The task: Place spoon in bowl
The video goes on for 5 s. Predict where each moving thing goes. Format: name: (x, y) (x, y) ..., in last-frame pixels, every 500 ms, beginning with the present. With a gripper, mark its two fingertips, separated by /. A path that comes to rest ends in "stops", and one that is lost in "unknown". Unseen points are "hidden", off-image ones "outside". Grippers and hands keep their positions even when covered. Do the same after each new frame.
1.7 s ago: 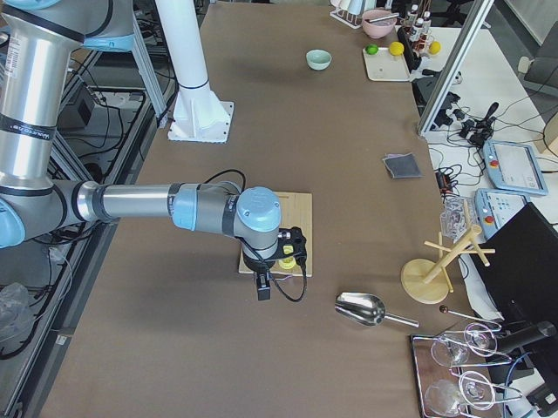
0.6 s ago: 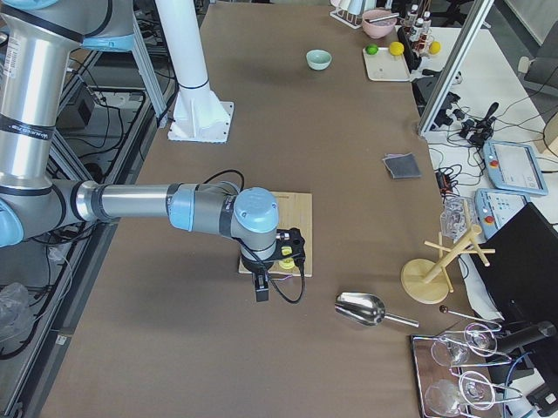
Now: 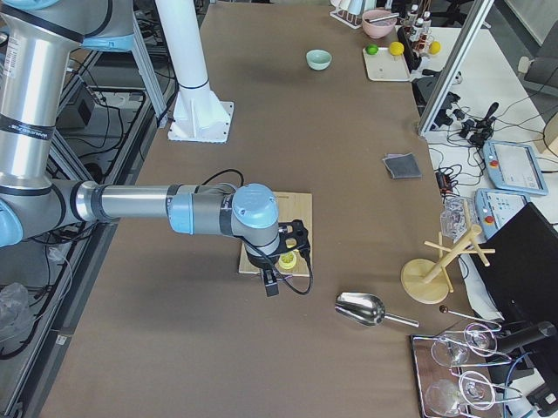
light green bowl: (318, 59) (318, 59) (318, 59) (318, 59) (318, 59) (319, 60) (321, 61) (318, 75) (313, 96) (308, 114) (307, 116)
robot's left gripper: outside outside outside/(320, 5) (320, 26)/(317, 31) (321, 42)/(319, 48) (321, 52)/(319, 57) (319, 59)/(319, 60) (327, 69)/(327, 69) (315, 99)/(315, 100) (308, 110)/(308, 111) (311, 101)/(310, 106)
robot's right gripper: (266, 258)/(274, 289) (285, 244)/(294, 273) (296, 222)/(298, 251) (302, 214)/(302, 240) (302, 211)/(302, 236) (302, 209)/(301, 234) (301, 208)/(301, 233) (301, 207)/(301, 232) (301, 207)/(301, 232) (301, 207)/(301, 232) (304, 203)/(305, 227)

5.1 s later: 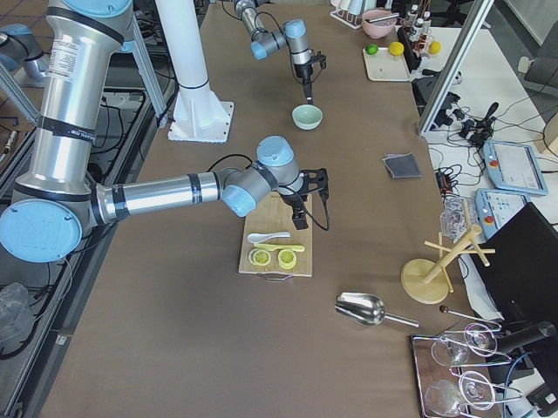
white spoon: (267, 237) (267, 237) (267, 237) (267, 237) (267, 237) (267, 237) (267, 237) (267, 237) (273, 221) (285, 189) (297, 157)
robot's left gripper: (313, 92)/(312, 98) (323, 48)/(319, 54) (325, 37)/(319, 44) stops
robot's right gripper: (305, 200)/(306, 224) (299, 194)/(298, 216) (286, 206)/(289, 226) (283, 225)/(286, 239) (278, 229)/(280, 241) (276, 230)/(277, 240) (274, 232)/(275, 242) (274, 234)/(275, 241) (276, 229)/(276, 233) (288, 206)/(288, 210) (303, 160)/(302, 163)

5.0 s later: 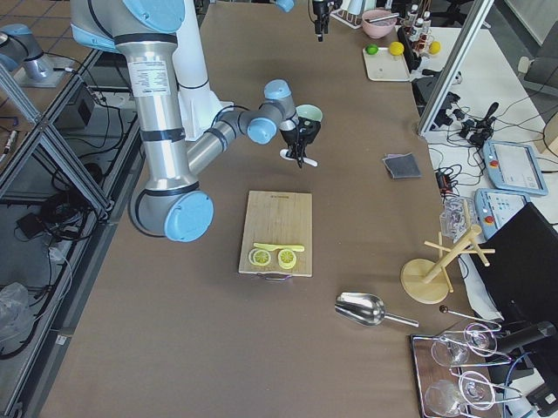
white spoon: (297, 158) (302, 146) (306, 134) (311, 122) (311, 121) (311, 121) (311, 121) hidden hidden (311, 121) (311, 121)
robot's left gripper: (325, 36)/(320, 43) (325, 37)/(320, 44) (325, 37)/(320, 44) (325, 37)/(320, 45) (325, 37)/(320, 44) (330, 20)/(324, 27) outside outside outside stops
robot's right gripper: (303, 161)/(302, 164) (303, 126)/(301, 128) (313, 110)/(310, 111) (316, 108)/(309, 113) (320, 101)/(309, 111) (321, 113)/(313, 128) (318, 149)/(319, 166) (299, 201)/(305, 224) (268, 241)/(269, 269) (263, 255)/(261, 283) (265, 254)/(264, 283)

